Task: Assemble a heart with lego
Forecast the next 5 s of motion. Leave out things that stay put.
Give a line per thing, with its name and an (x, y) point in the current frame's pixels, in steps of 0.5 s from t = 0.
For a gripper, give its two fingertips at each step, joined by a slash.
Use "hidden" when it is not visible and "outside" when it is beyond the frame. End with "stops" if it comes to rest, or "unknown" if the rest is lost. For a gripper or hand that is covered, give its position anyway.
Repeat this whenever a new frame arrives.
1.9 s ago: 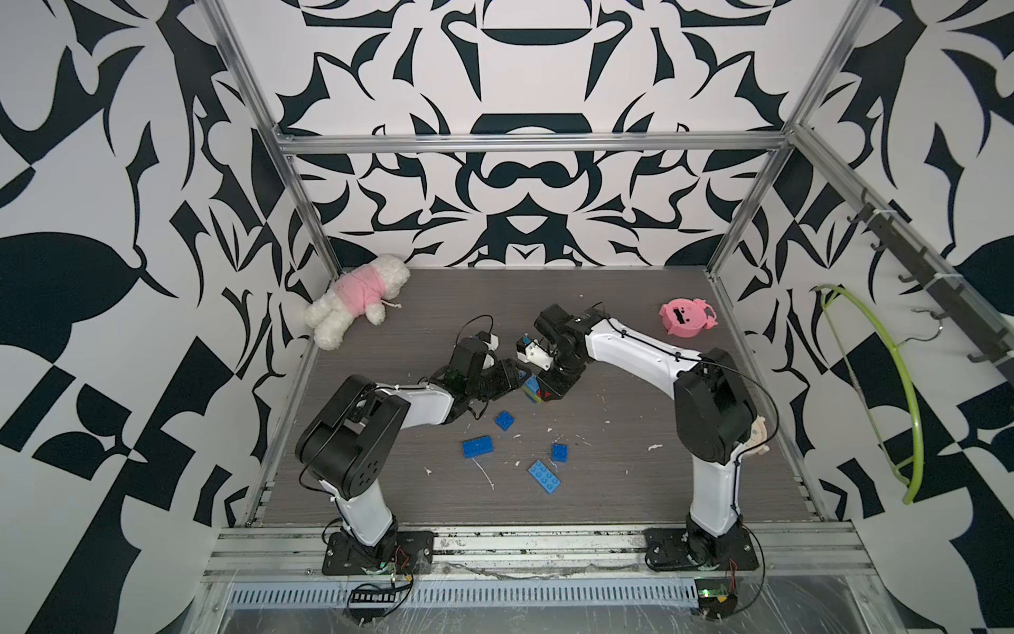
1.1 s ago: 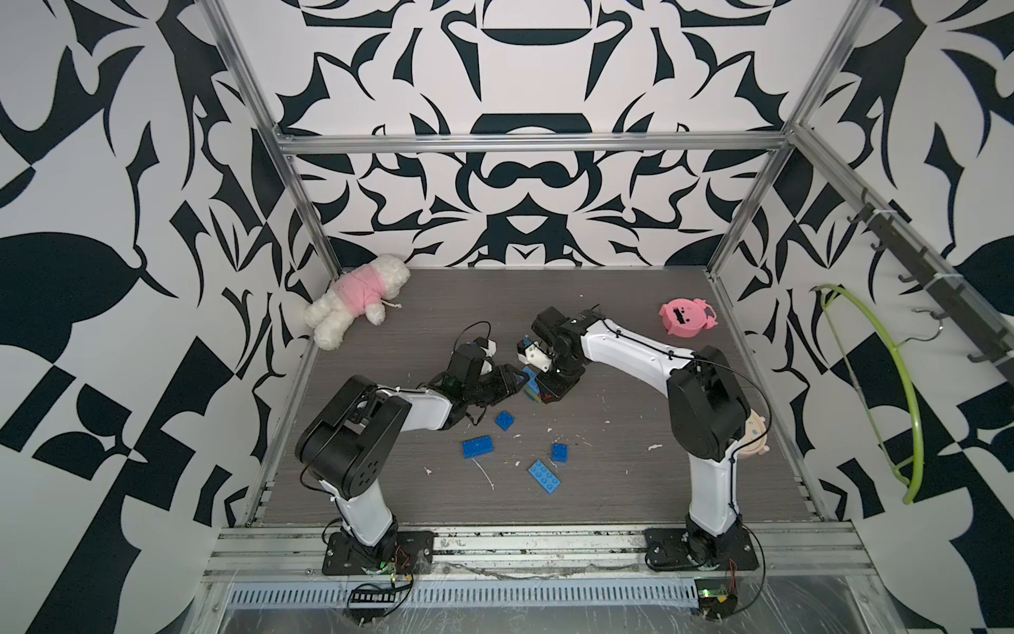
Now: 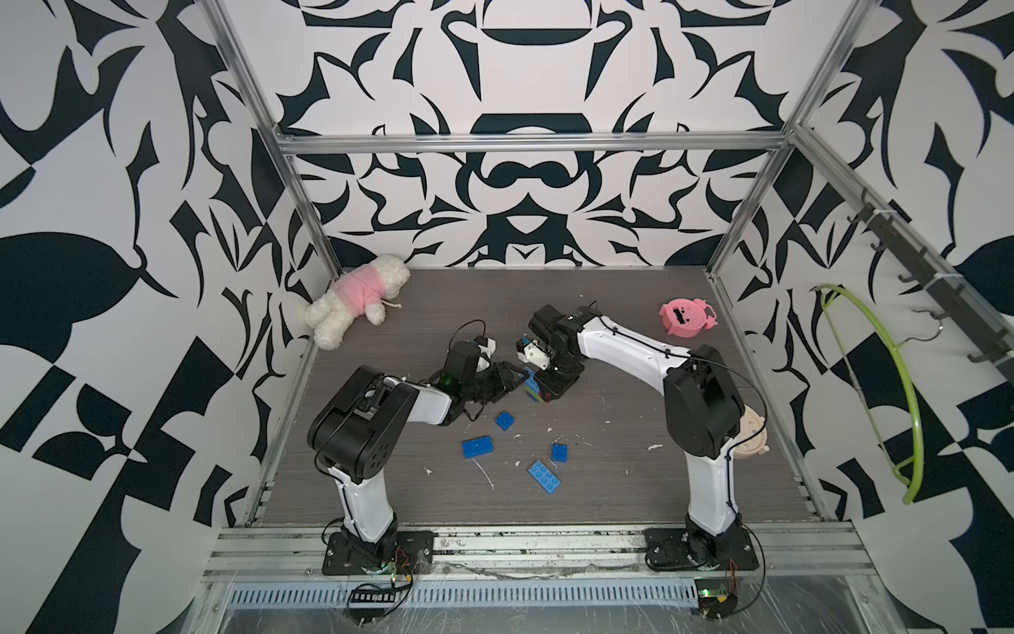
light blue lego brick: (543, 475) (543, 475) (543, 475) (543, 475) (543, 475) hidden hidden (551, 380) stops
right gripper: (540, 393)/(550, 384) (539, 393)/(549, 384) (539, 393)/(548, 384) (542, 391)/(555, 385) (540, 475)/(556, 471) (539, 479)/(554, 473) (541, 457)/(555, 449) (547, 384)/(560, 376) stops

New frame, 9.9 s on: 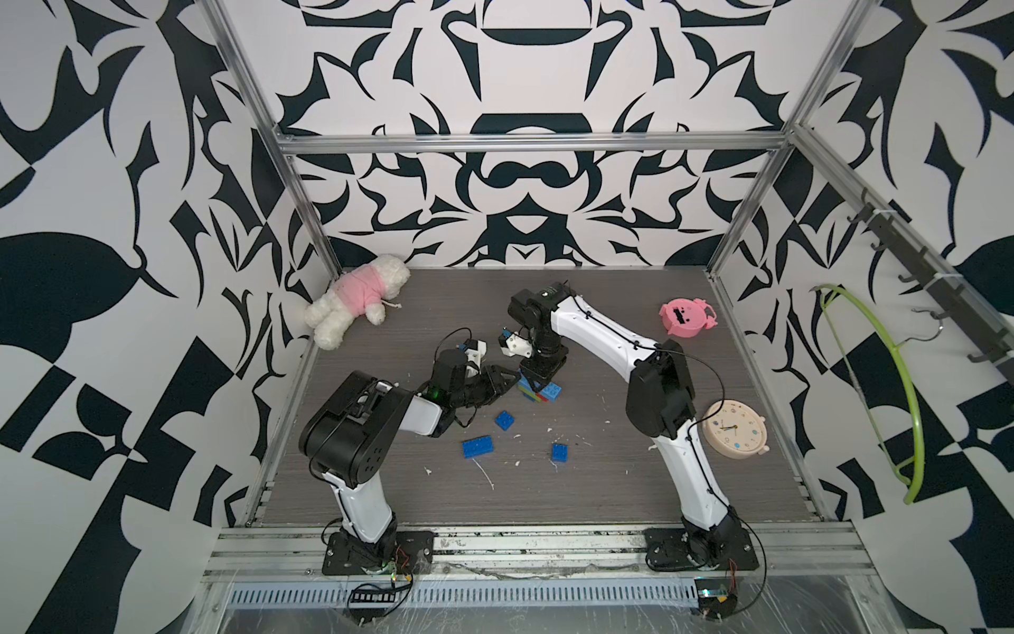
light blue lego brick: (531, 382) (529, 380) (528, 379) (529, 379) (533, 381) (539, 386) (542, 385) (543, 383) (547, 387) (549, 393) (548, 398)
left gripper: (520, 372)/(513, 385) (518, 371)/(512, 384) (500, 375)/(493, 388) (510, 374)/(503, 387) (522, 370)/(515, 383) (527, 366)/(520, 377) (539, 371)/(531, 385) (557, 399)/(552, 410) (554, 400)/(548, 411) (545, 394)/(539, 405) (539, 390)/(533, 402)
right gripper: (537, 390)/(548, 382) (535, 376)/(550, 372) (558, 369)/(571, 371) (557, 381)/(569, 384) (552, 389)/(564, 392) (550, 382)/(563, 389) (536, 360)/(550, 364) (535, 361)/(548, 365) (535, 368)/(548, 371) (538, 374)/(550, 376) (542, 383)/(553, 384)

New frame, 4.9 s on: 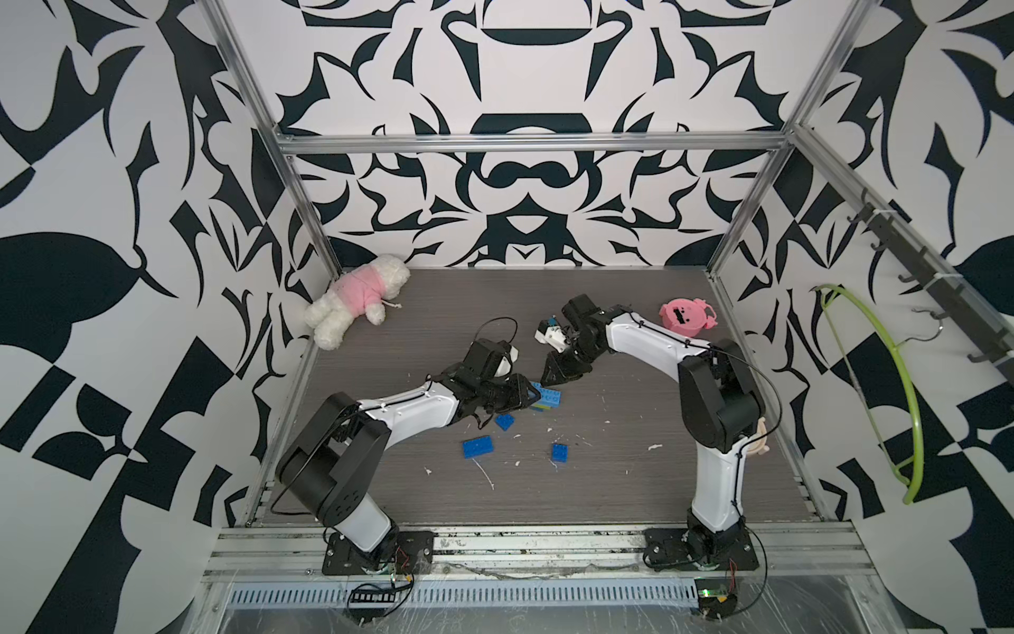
long dark blue lego brick: (477, 447) (477, 447) (477, 447) (477, 447) (477, 447) (477, 447) (477, 447) (476, 446) (489, 421) (532, 390) (549, 389)
left gripper: (540, 390)/(534, 403) (535, 390)/(529, 402) (518, 389)/(512, 401) (482, 387)/(476, 403) (433, 391)/(426, 407) (433, 394)/(426, 409) (434, 397)/(426, 411) (434, 398)/(426, 412) (443, 392)/(434, 407) (476, 380)/(466, 394) (503, 373)/(494, 386)
right gripper: (542, 382)/(553, 384) (542, 386)/(553, 388) (534, 401)/(546, 403) (513, 432)/(530, 435) (471, 445)/(486, 445) (472, 449)/(485, 444) (473, 453)/(484, 443) (474, 454)/(483, 441) (489, 429)/(499, 417) (531, 398)/(543, 389) (547, 396)/(559, 388)

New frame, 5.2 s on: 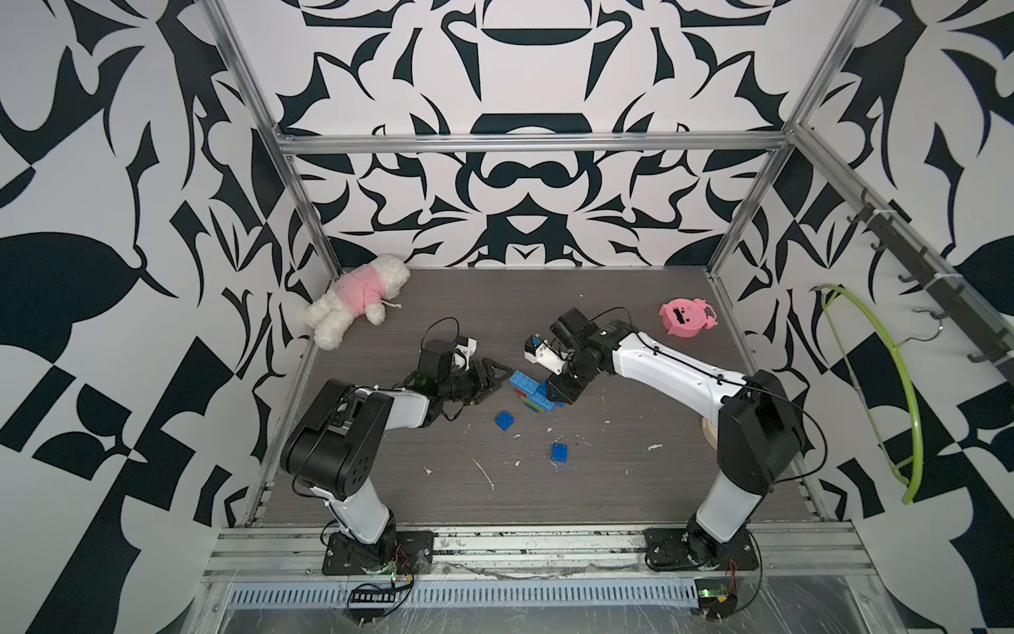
right gripper: (548, 398)/(559, 390) (543, 401)/(554, 391) (540, 401)/(551, 391) (538, 399)/(549, 390) (535, 398)/(547, 388) (538, 397)/(550, 389) (549, 405)/(562, 404) (556, 449)/(569, 459) (552, 450)/(562, 463) stops

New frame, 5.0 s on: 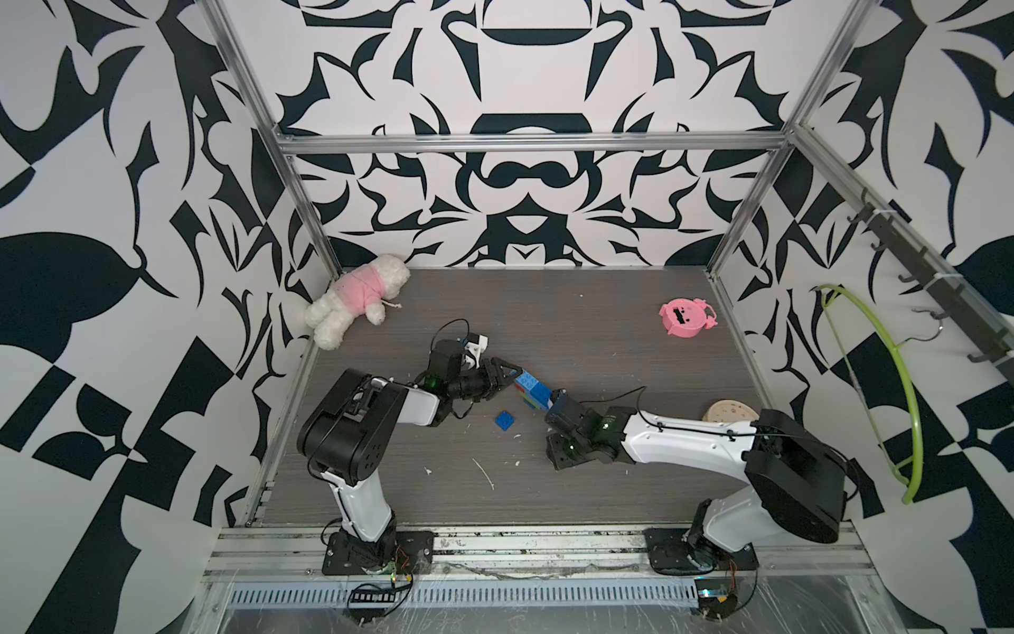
right gripper: (548, 453)/(558, 468) (549, 453)/(559, 466) (545, 453)/(555, 466) (532, 452)/(542, 464) (535, 460)/(545, 472) (534, 460)/(545, 474) (535, 447)/(549, 461) (530, 434)/(542, 449) (537, 423)/(548, 436) (547, 415)/(557, 428) (558, 406)/(567, 418)

